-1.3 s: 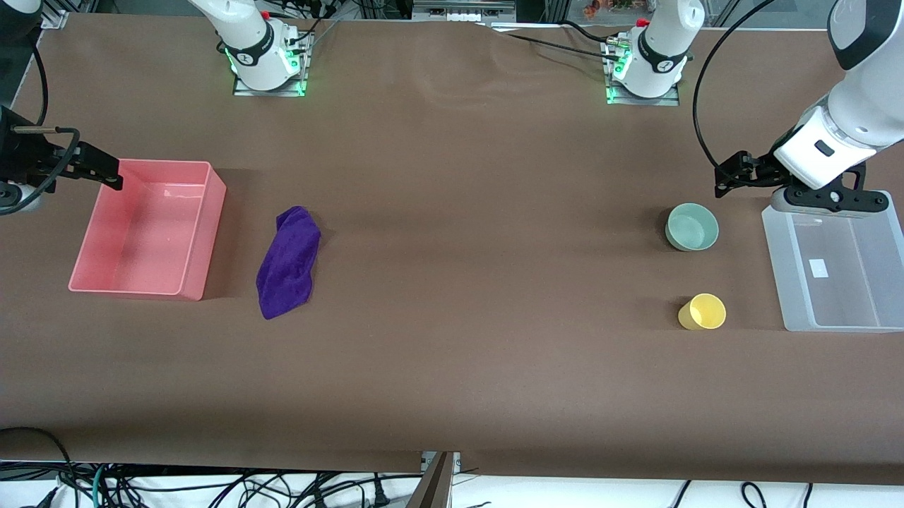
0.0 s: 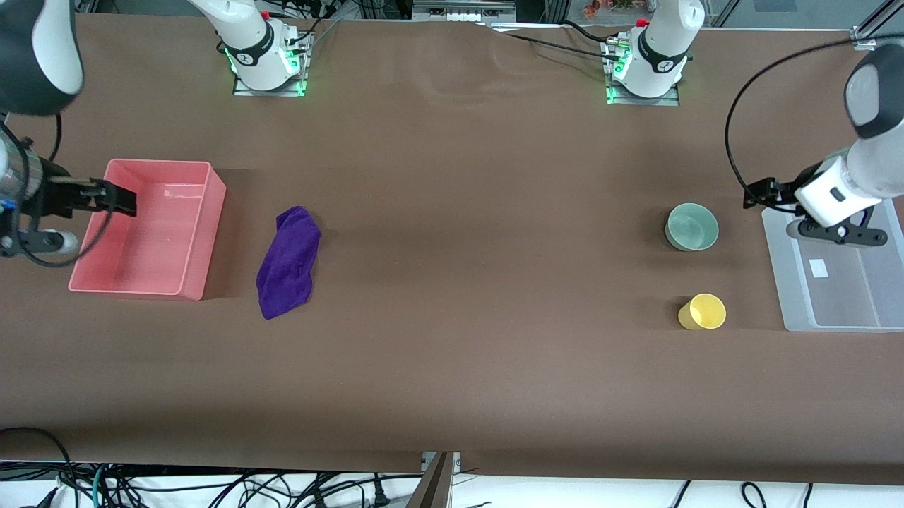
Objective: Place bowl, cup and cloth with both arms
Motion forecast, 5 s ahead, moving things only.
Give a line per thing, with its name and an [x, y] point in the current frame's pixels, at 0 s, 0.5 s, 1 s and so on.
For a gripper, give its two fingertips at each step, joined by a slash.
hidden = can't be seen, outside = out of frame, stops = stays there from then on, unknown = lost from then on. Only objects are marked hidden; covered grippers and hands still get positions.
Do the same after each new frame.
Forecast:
purple cloth: [288, 261] [288, 261] [288, 261] [286, 263] [261, 254] [152, 226] [143, 213] [157, 215] [168, 220] stops
green bowl: [692, 227] [692, 227] [692, 227] [707, 222] [755, 213] [837, 218] [832, 243] [826, 250] [826, 250] hidden hidden
robot's left gripper: [746, 203]/[793, 210] [715, 222]/[754, 238] [705, 233]/[730, 247] [705, 239]/[706, 240] [775, 229]/[776, 230] [866, 228]/[867, 229] [849, 252]/[855, 256] [856, 255]/[891, 275] [779, 287]/[824, 306] [715, 302]/[749, 312] [714, 311]/[723, 313]
robot's right gripper: [72, 212]/[131, 211] [183, 252]/[228, 252] [261, 250]/[297, 253] [281, 250]/[299, 252] [264, 247]/[269, 248] [130, 216]/[136, 215] [129, 204]/[134, 203] [146, 203]/[153, 202] [86, 217]/[129, 204] [61, 226]/[121, 205] [63, 214]/[124, 201]

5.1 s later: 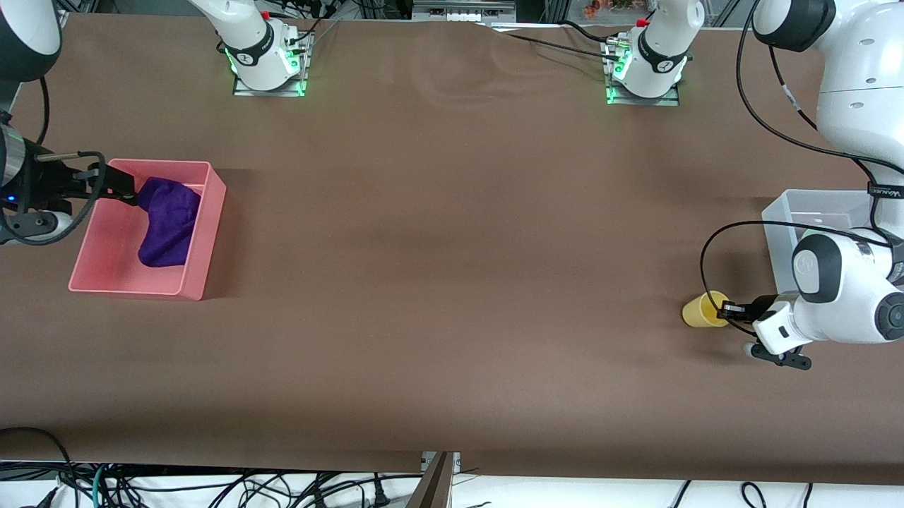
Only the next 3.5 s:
yellow cup: [706, 310] [751, 293] [796, 275] [841, 258] [825, 248] stops
robot's left gripper: [718, 313]/[722, 314] [791, 290]/[792, 291] [884, 260]/[886, 261] [860, 260]/[880, 268] [832, 262]/[879, 289] [780, 250]/[834, 264] [747, 221]/[800, 228] [735, 202]/[788, 207]
robot's right gripper: [71, 210]/[132, 200] [67, 207]/[128, 200] [50, 203]/[113, 199] [49, 204]/[111, 200] [56, 206]/[118, 201] stops

